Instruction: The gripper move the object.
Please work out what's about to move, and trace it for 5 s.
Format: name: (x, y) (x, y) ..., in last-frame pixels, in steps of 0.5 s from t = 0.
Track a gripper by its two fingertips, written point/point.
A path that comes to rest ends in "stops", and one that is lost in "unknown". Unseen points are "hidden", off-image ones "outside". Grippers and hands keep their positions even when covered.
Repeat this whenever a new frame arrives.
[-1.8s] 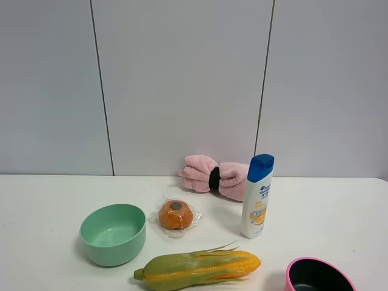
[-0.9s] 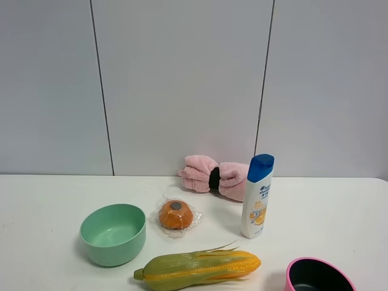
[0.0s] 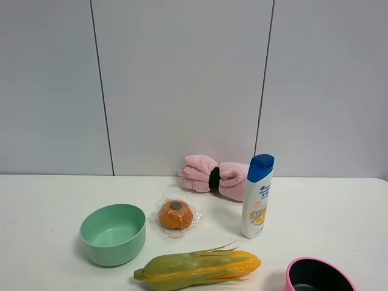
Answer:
black robot gripper: outside outside (334, 63)/(387, 61) (302, 130)/(358, 127) (284, 181)/(329, 163) (269, 210)/(300, 183) (255, 228)/(278, 197) (246, 216)/(267, 188) (242, 213)/(263, 186) (238, 210)/(260, 185) (234, 206)/(257, 182)

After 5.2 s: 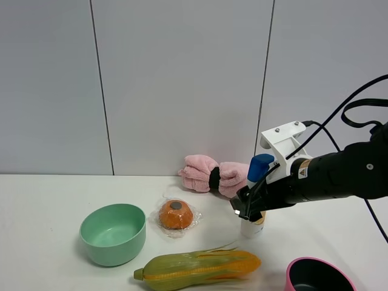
white shampoo bottle with blue cap: (257, 196) (257, 196) (257, 196) (257, 196) (257, 196) (256, 195) (242, 182) (204, 132) (162, 106) (139, 127) (147, 142)
black robot gripper: (233, 204)/(256, 180) (232, 198)/(255, 176) (230, 196)/(253, 175) (228, 202)/(251, 180) (230, 200)/(248, 184) (232, 198)/(246, 186) (220, 185)/(234, 175) (182, 132)/(196, 124) (141, 102)/(155, 97) (122, 123)/(137, 118) (131, 138)/(146, 133)

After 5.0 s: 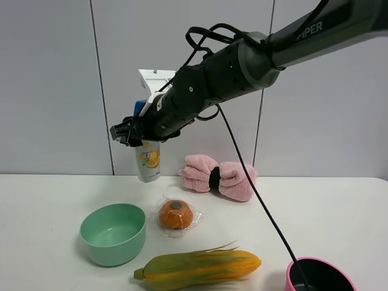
white shampoo bottle with blue cap: (146, 141) (152, 147) (164, 148) (164, 160) (165, 164) stops
black robot gripper: (130, 137)/(145, 132) (136, 147)/(151, 142) (148, 147)/(162, 143) (150, 158)/(163, 153) (150, 161)/(164, 156) (150, 161)/(164, 156) (150, 161)/(164, 155) (148, 162)/(167, 154) (143, 160)/(169, 149) (142, 150)/(171, 141) (179, 84)/(216, 71)

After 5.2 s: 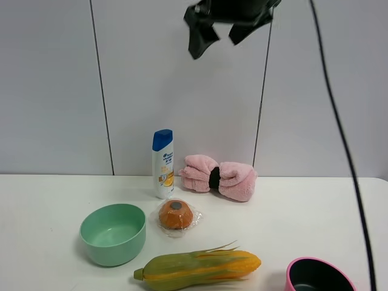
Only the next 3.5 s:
black robot gripper: (195, 58)/(235, 43) (342, 23)/(387, 10) outside outside outside outside outside outside

